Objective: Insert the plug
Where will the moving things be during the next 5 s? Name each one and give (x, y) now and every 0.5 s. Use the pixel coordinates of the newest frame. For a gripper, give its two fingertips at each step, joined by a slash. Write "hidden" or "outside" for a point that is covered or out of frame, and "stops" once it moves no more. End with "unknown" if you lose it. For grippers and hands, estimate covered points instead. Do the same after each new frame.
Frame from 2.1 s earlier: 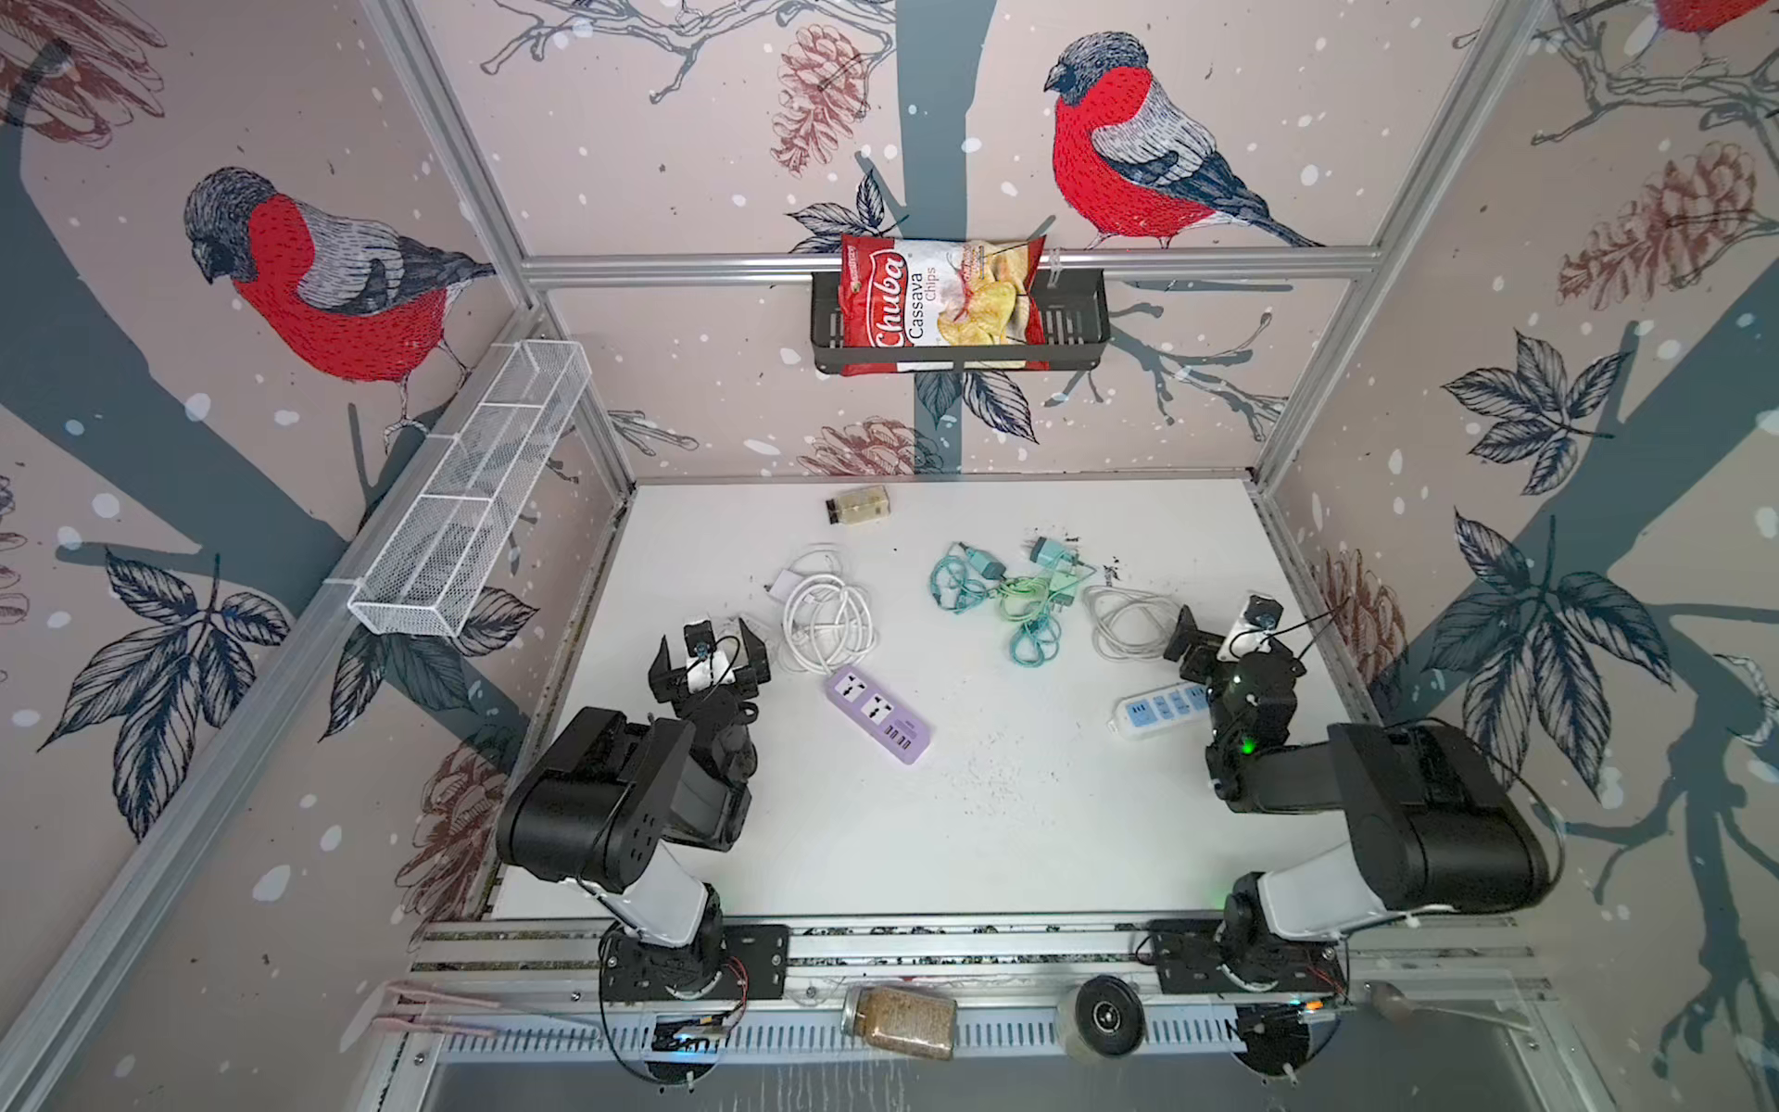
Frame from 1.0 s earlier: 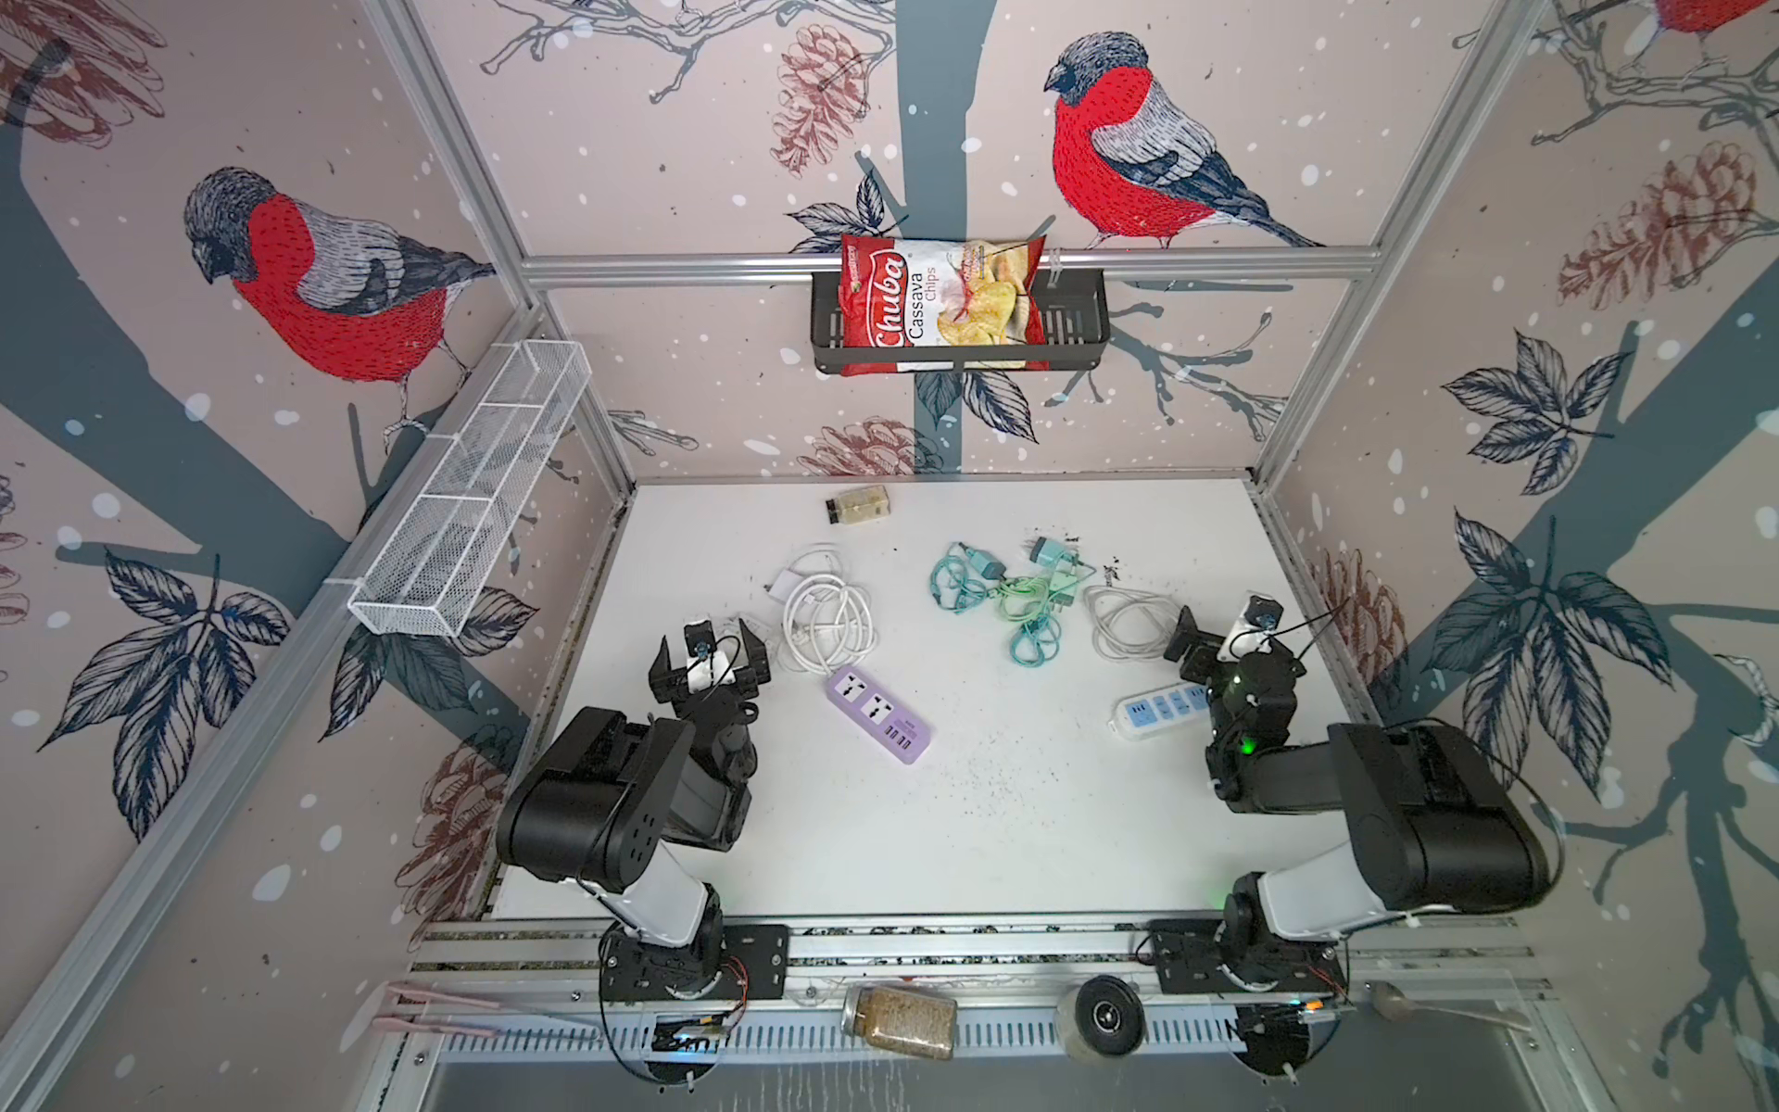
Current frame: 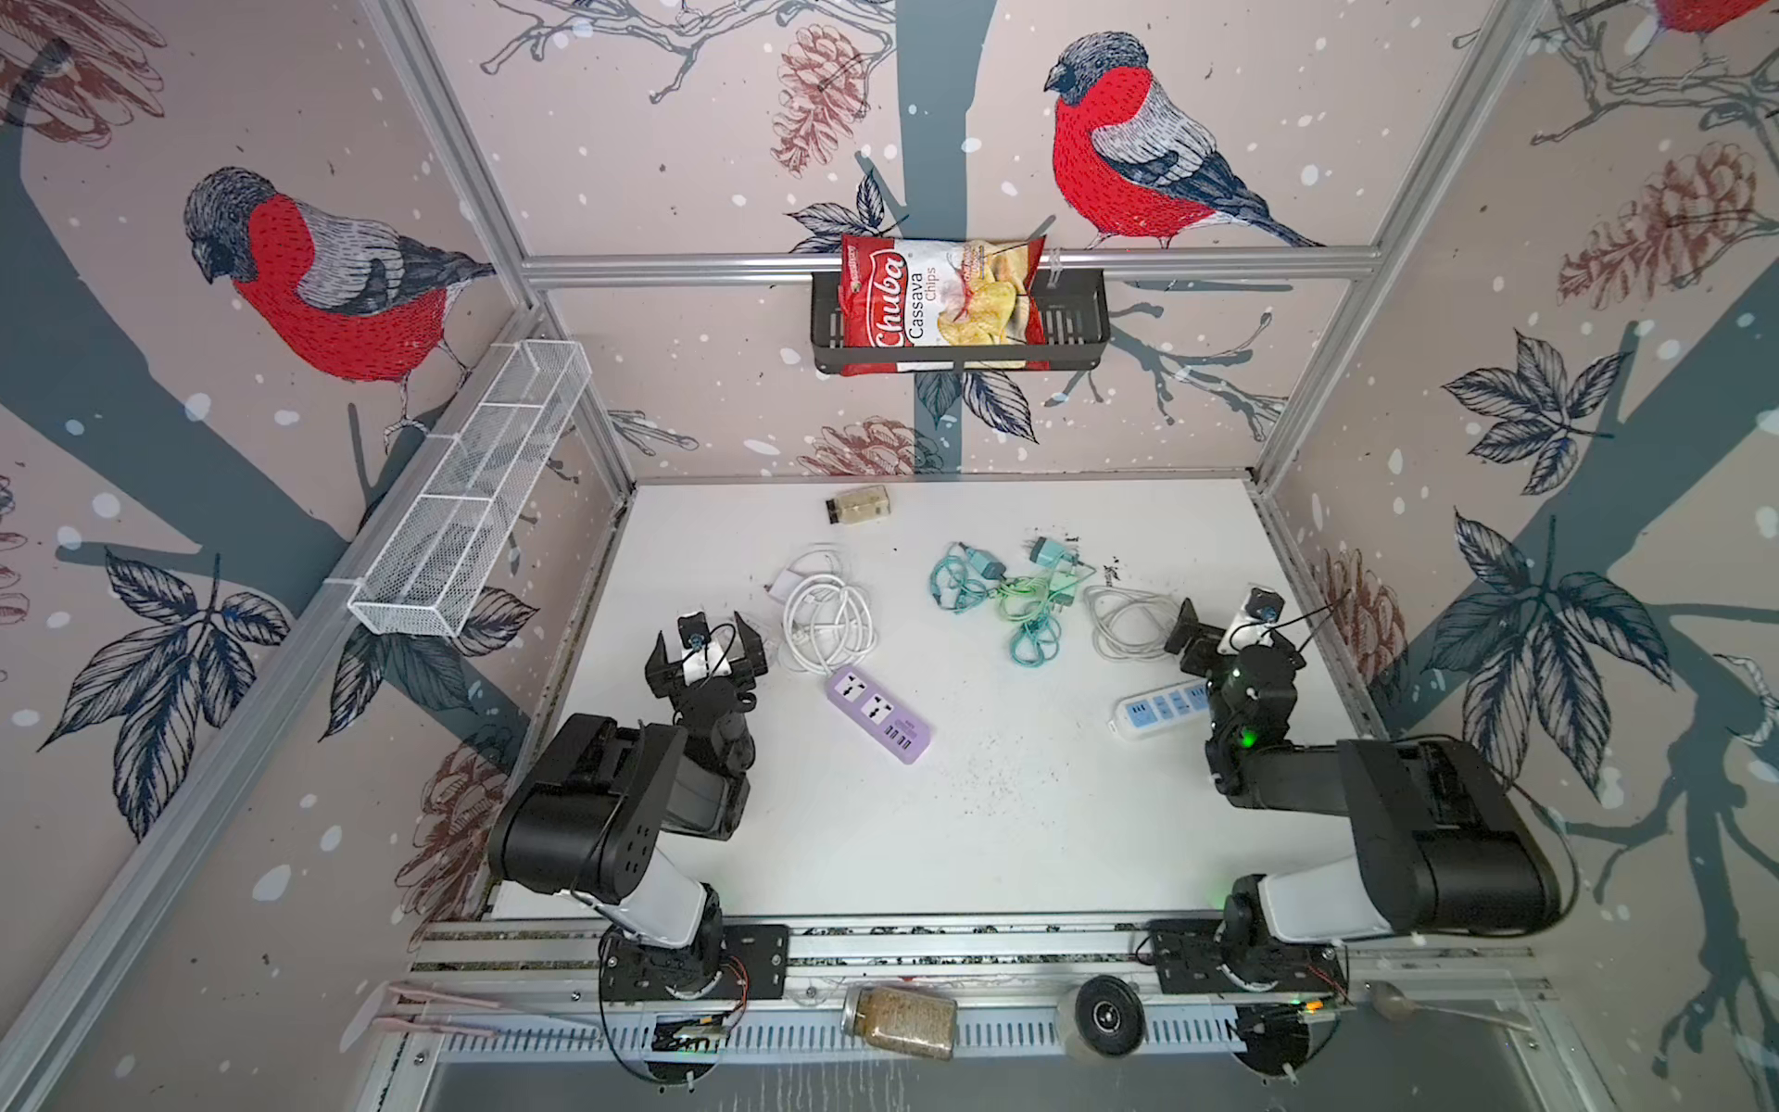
purple power strip: (878, 712) (878, 712) (878, 712) (878, 712) (878, 712) (878, 712) (878, 712) (907, 725) (945, 739) (962, 742) (960, 741)
robot's left gripper: (663, 637)/(733, 617) (655, 617)/(727, 595) (676, 580)/(748, 564) (732, 594)/(801, 583) (778, 623)/(843, 615) (801, 645)/(855, 635) (823, 671)/(869, 659) (844, 692)/(889, 682) (900, 707)/(945, 699) (883, 675)/(943, 664) (753, 650)/(819, 628)
robot's right gripper: (1189, 602)/(1258, 621) (1174, 577)/(1245, 592) (1121, 549)/(1187, 562) (1156, 580)/(1216, 613) (1167, 613)/(1226, 651) (1156, 619)/(1215, 654) (1121, 621)/(1183, 646) (1071, 642)/(1133, 653) (1044, 683)/(1105, 688) (1021, 696)/(1082, 694) (959, 709)/(1018, 690)

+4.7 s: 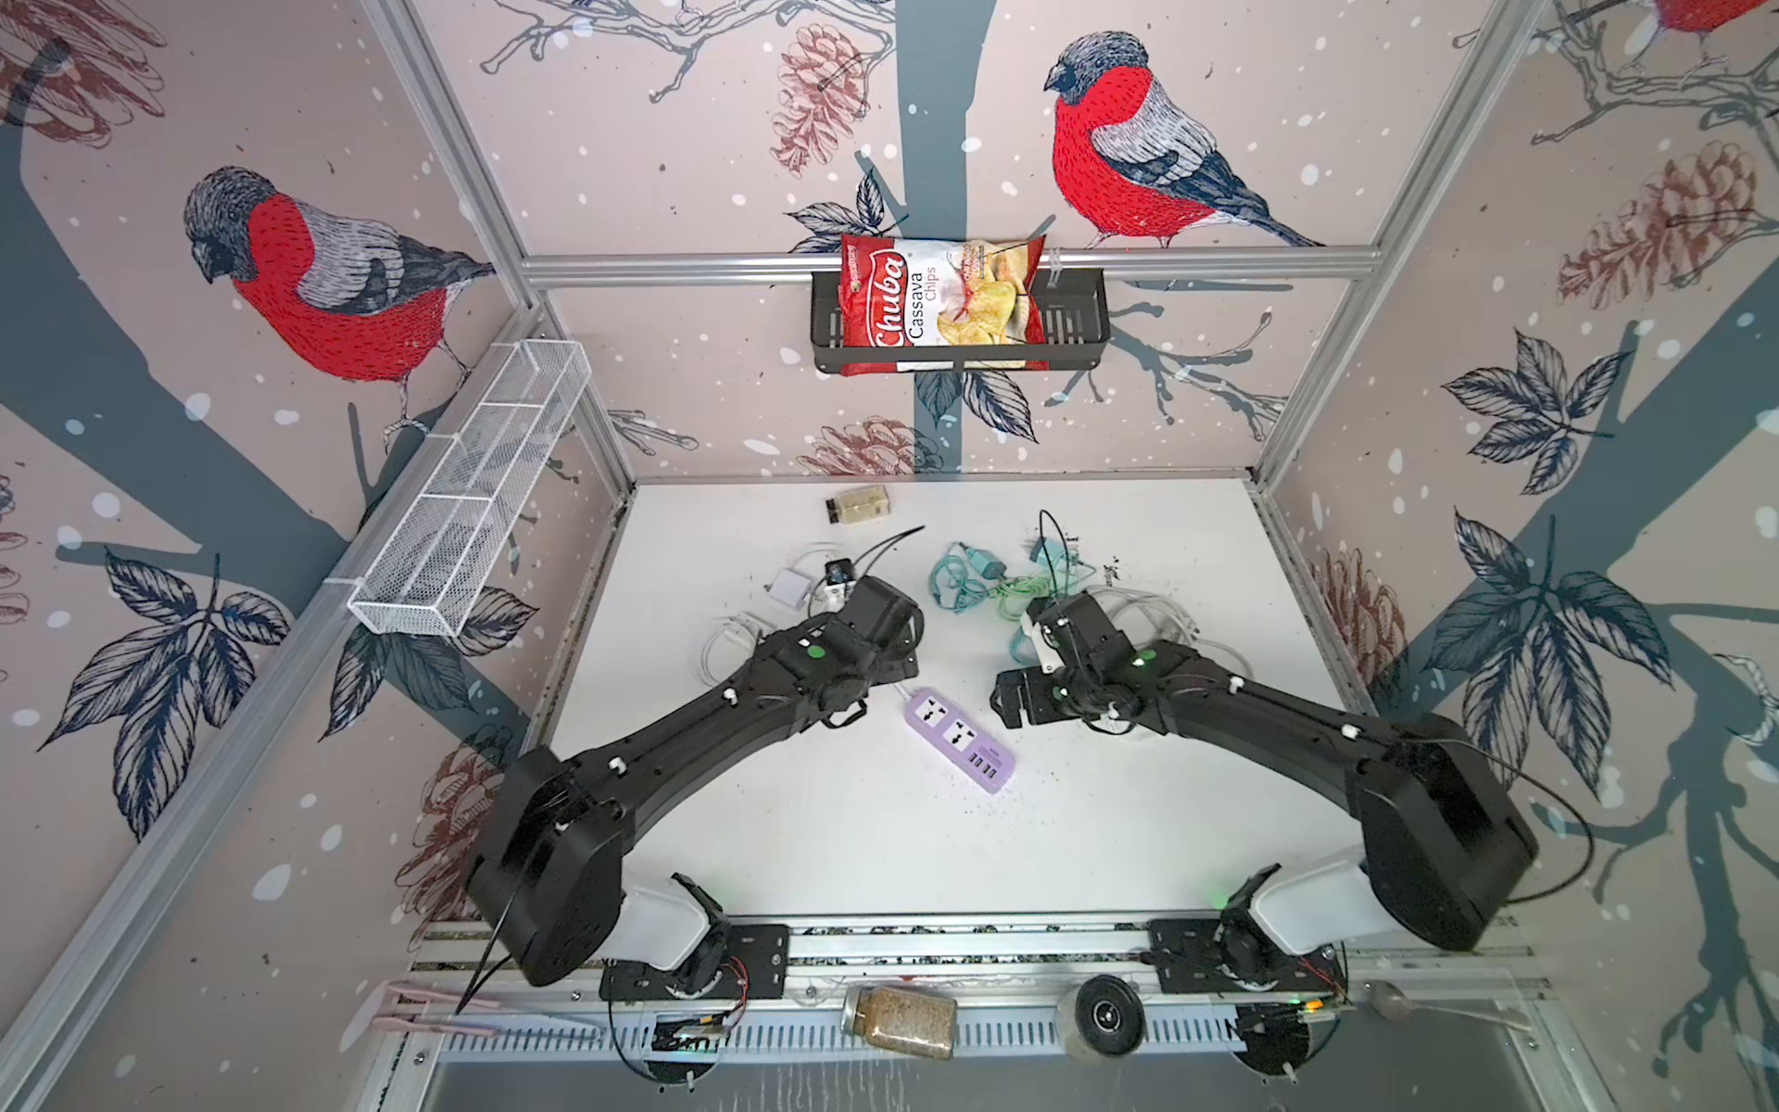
robot's left gripper: (835, 655)/(898, 642) (705, 652)/(771, 625) (705, 641)/(765, 616) (704, 642)/(763, 617) (712, 632)/(768, 608) (711, 640)/(766, 614) (717, 637)/(770, 613) (718, 635)/(767, 610) (740, 615)/(785, 590) (752, 618)/(795, 594) (728, 639)/(772, 615)
robot's right gripper: (993, 703)/(1053, 693) (936, 717)/(992, 690) (920, 745)/(968, 708) (937, 748)/(968, 714) (947, 752)/(966, 714) (970, 751)/(990, 707) (973, 742)/(997, 690) (970, 721)/(998, 669) stops

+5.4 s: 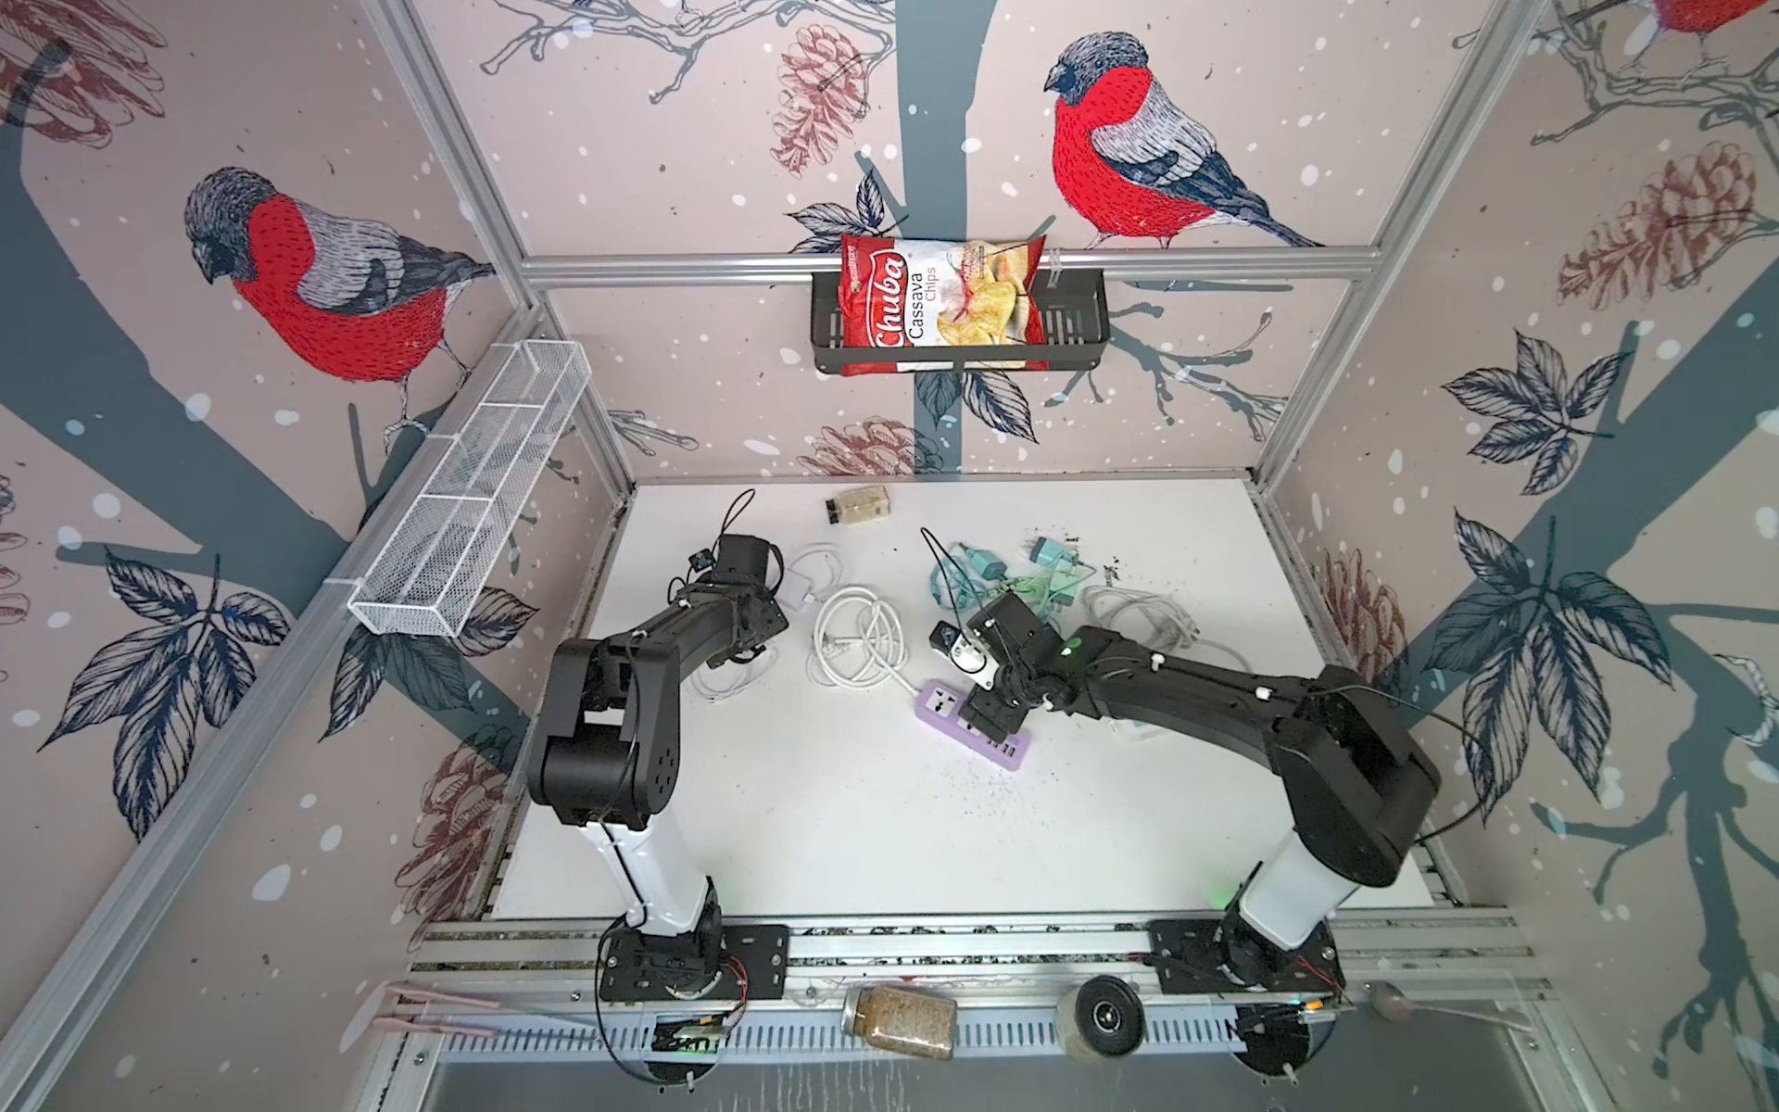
white plug with thin coiled cable: (728, 664) (728, 661) (726, 653) (723, 649) (723, 639) (746, 669) (770, 698) (770, 698) (770, 698) (770, 701) (777, 712)
robot's left gripper: (719, 645)/(763, 620) (722, 640)/(766, 620) (717, 640)/(757, 621) (713, 633)/(753, 612) (723, 626)/(749, 610) (742, 668)/(763, 646) (757, 688)/(779, 654) (744, 655)/(787, 621) (720, 610)/(762, 608) (727, 641)/(762, 645) (732, 671)/(764, 673)

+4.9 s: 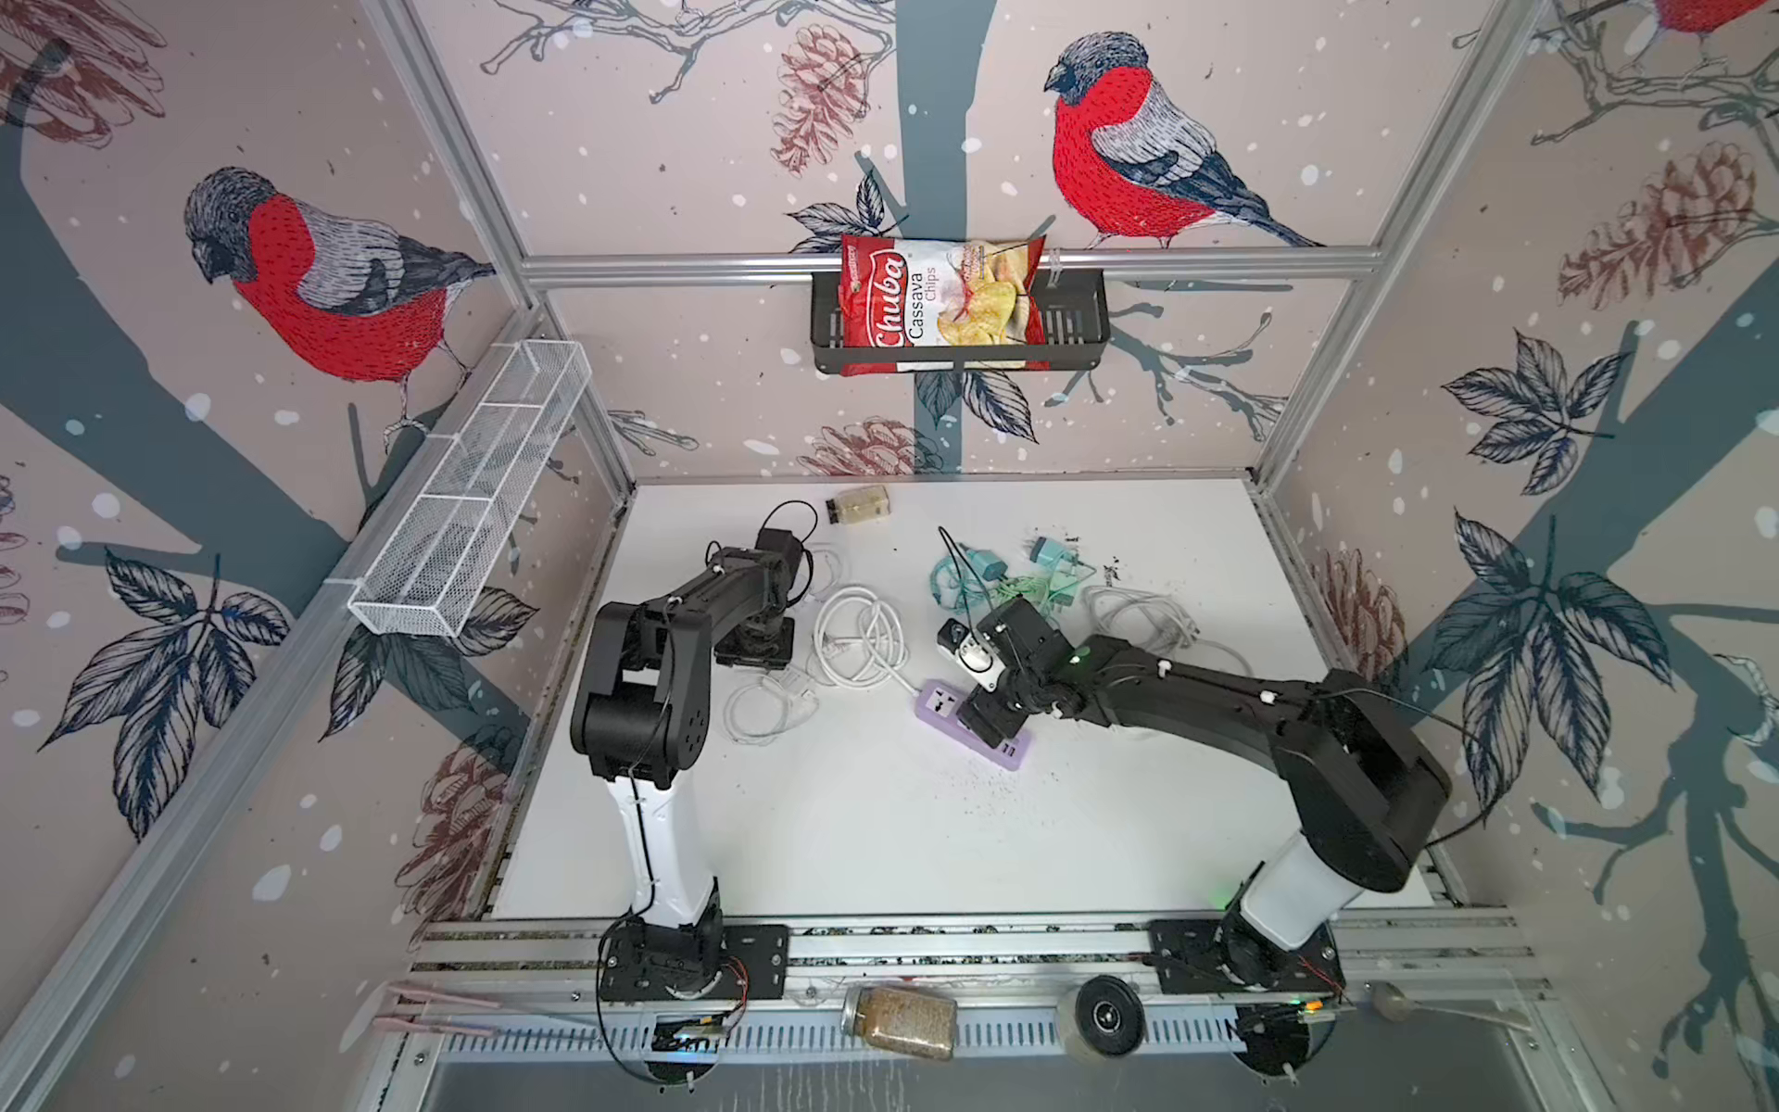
white plug with thin coiled cable: (770, 706) (803, 734) (811, 741) (819, 748) (826, 753) (826, 753) (826, 754) (826, 756) (826, 753) (831, 741) (837, 726)
robot's left gripper: (733, 664)/(765, 667) (749, 695)/(781, 697) (773, 715)/(805, 719) (805, 700)/(834, 710) (810, 700)/(838, 712) (806, 703)/(835, 716) (810, 714)/(837, 728) (813, 725)/(841, 739) (812, 723)/(841, 739) (809, 701)/(838, 720) (814, 687)/(842, 708)

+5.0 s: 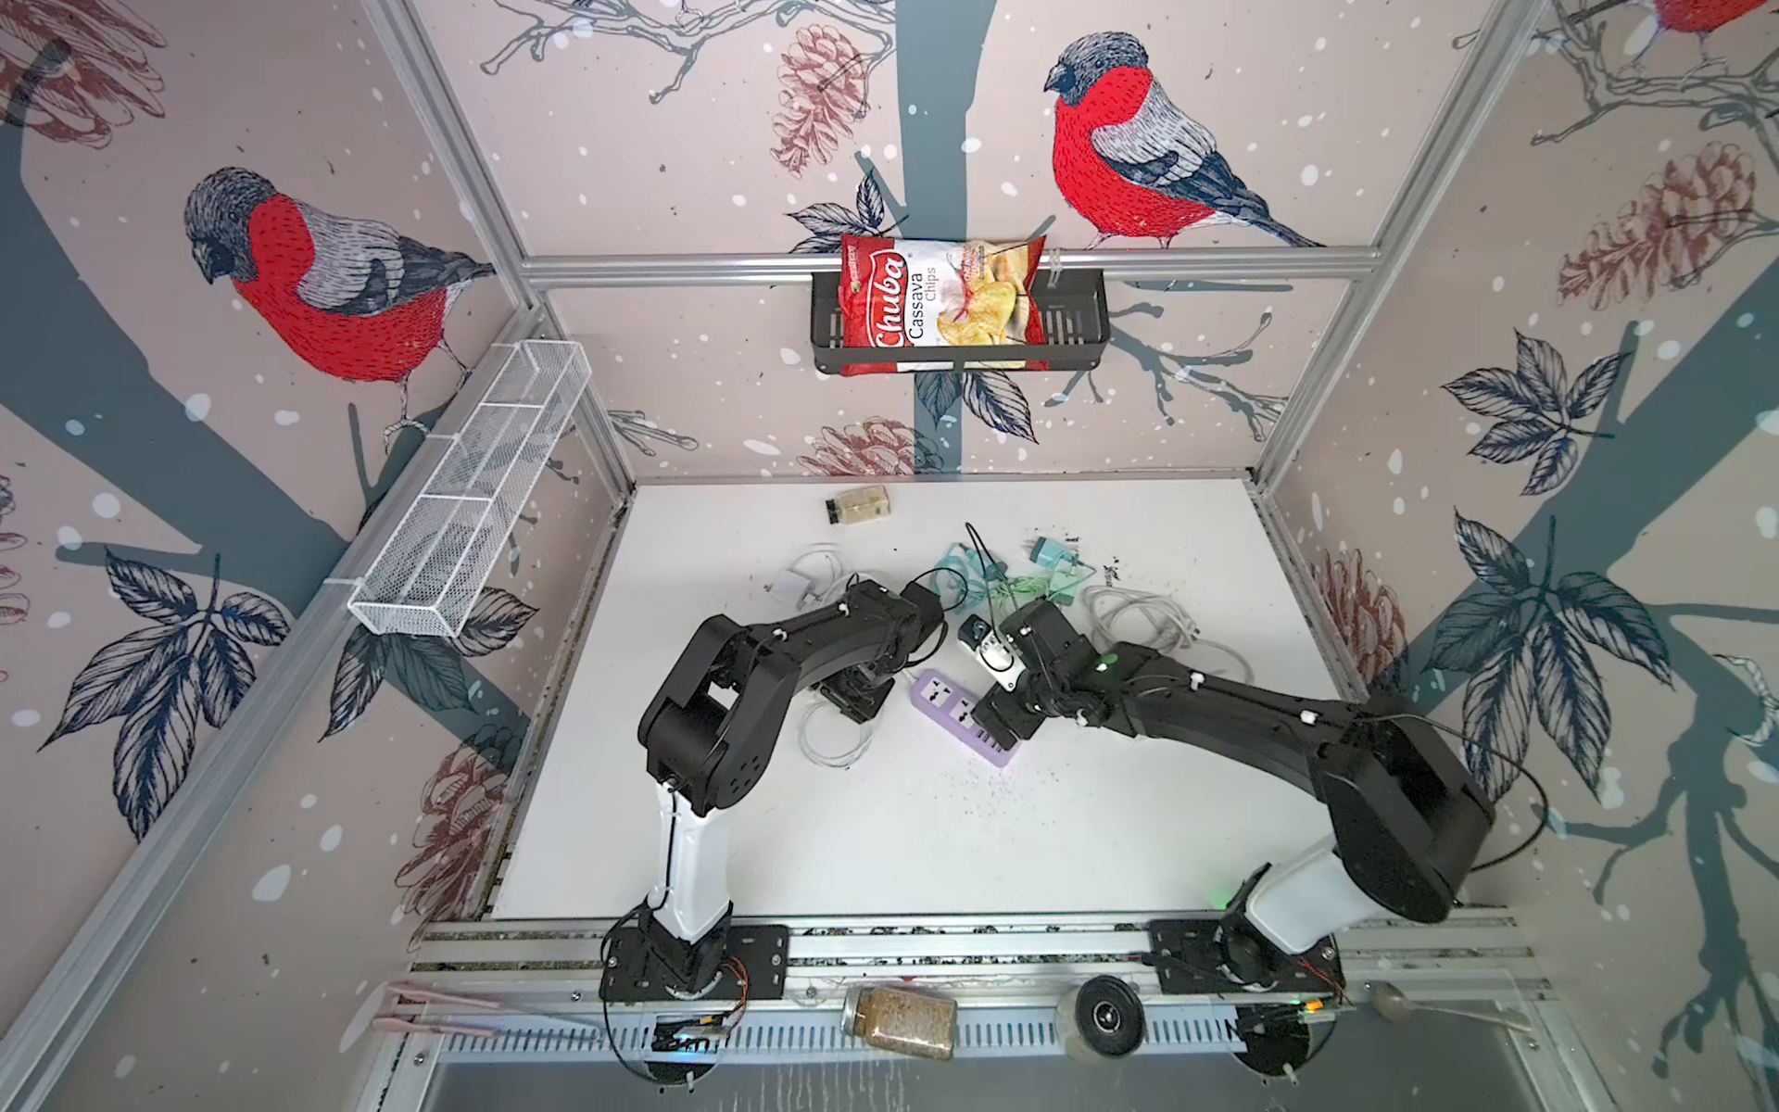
robot's left gripper: (814, 687)/(842, 708) (823, 681)/(850, 704) (850, 667)/(881, 687) (840, 662)/(870, 680) (844, 652)/(875, 667) (844, 665)/(874, 677) (830, 692)/(864, 700) (817, 700)/(854, 702) (799, 685)/(837, 686) (763, 704)/(800, 697) (767, 717)/(801, 709)

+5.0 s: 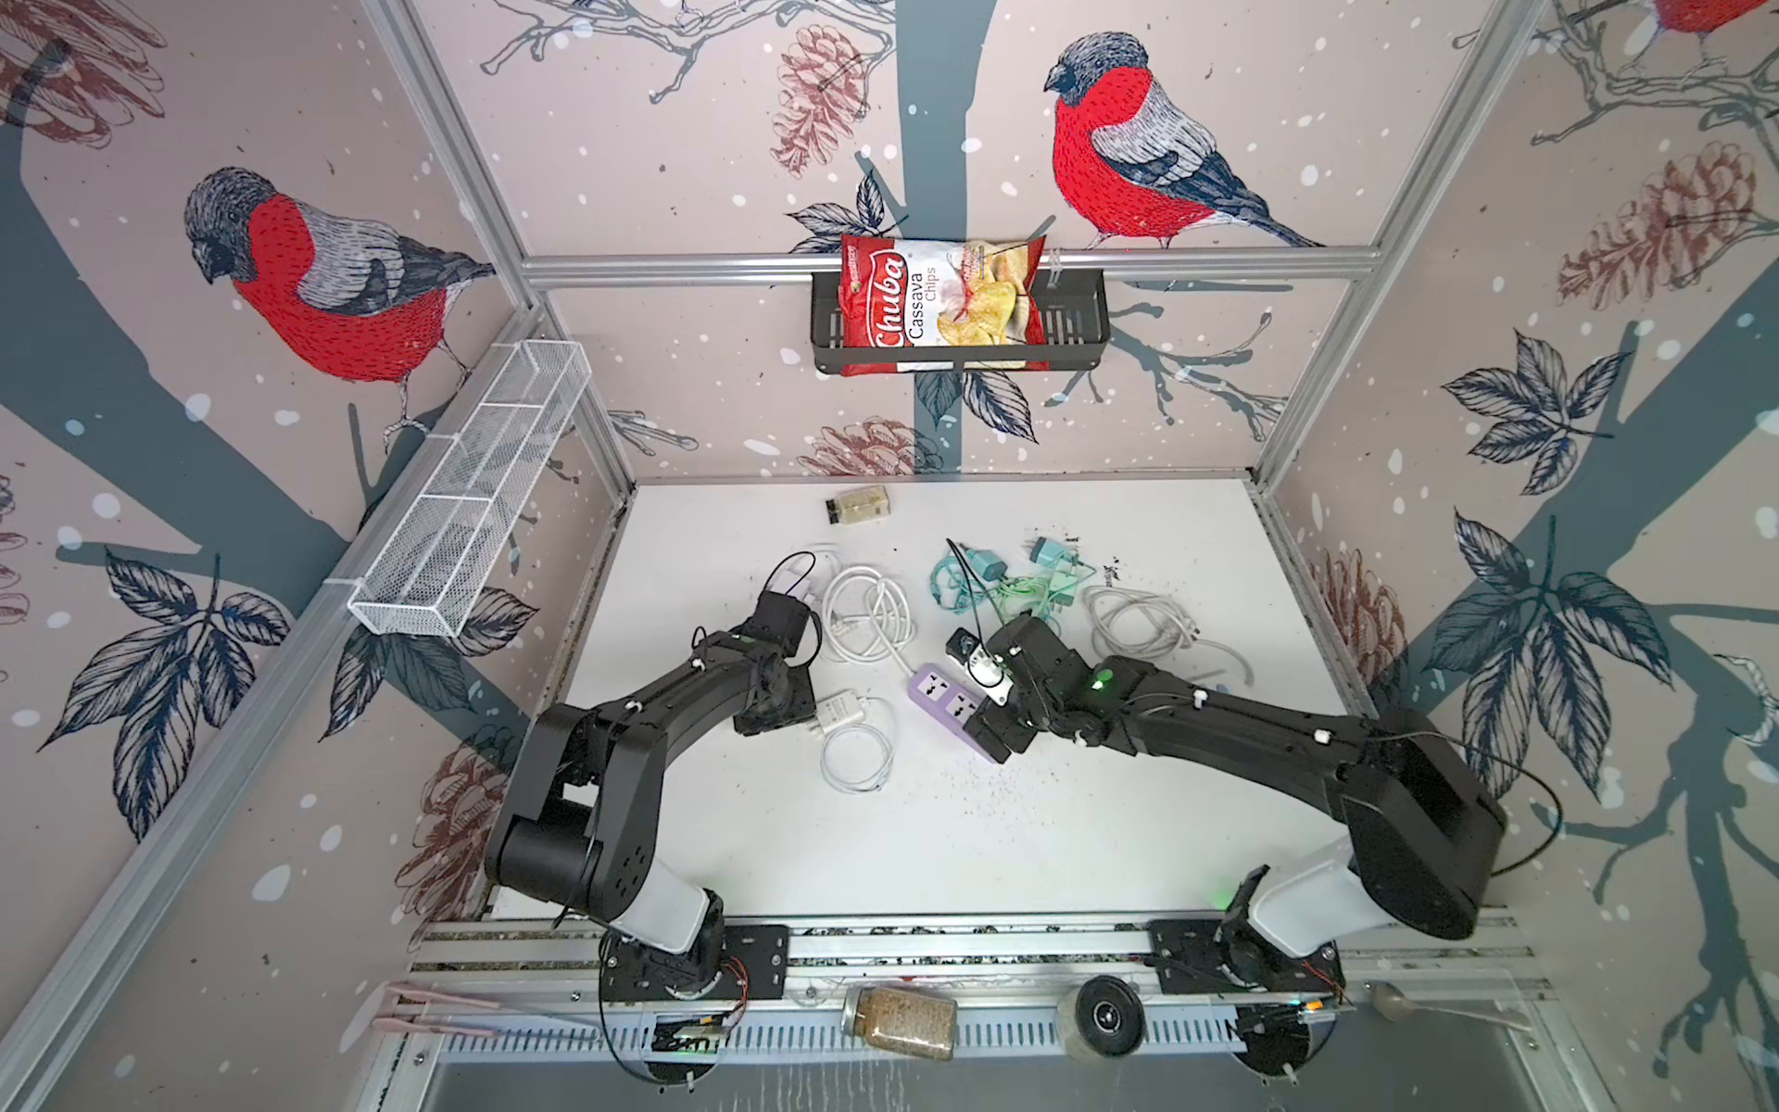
white plug with thin coiled cable: (853, 742) (865, 740) (881, 737) (881, 739) (881, 739) (881, 736) (879, 719) (877, 697) (878, 684) (882, 676) (886, 668)
robot's left gripper: (767, 718)/(801, 709) (786, 732)/(818, 724) (788, 726)/(826, 715) (845, 718)/(878, 716) (829, 711)/(867, 716) (826, 717)/(861, 724) (825, 726)/(855, 731) (836, 692)/(867, 698) (874, 668)/(903, 681) (888, 645)/(916, 664) (891, 642)/(918, 663)
robot's right gripper: (970, 727)/(1009, 674) (970, 728)/(1009, 675) (971, 727)/(1011, 674) (975, 718)/(1016, 669) (973, 721)/(1013, 671) (972, 721)/(1012, 671) (972, 721)/(1012, 671) (968, 674)/(1014, 633) (946, 617)/(987, 585) (919, 624)/(949, 606) (914, 635)/(937, 620)

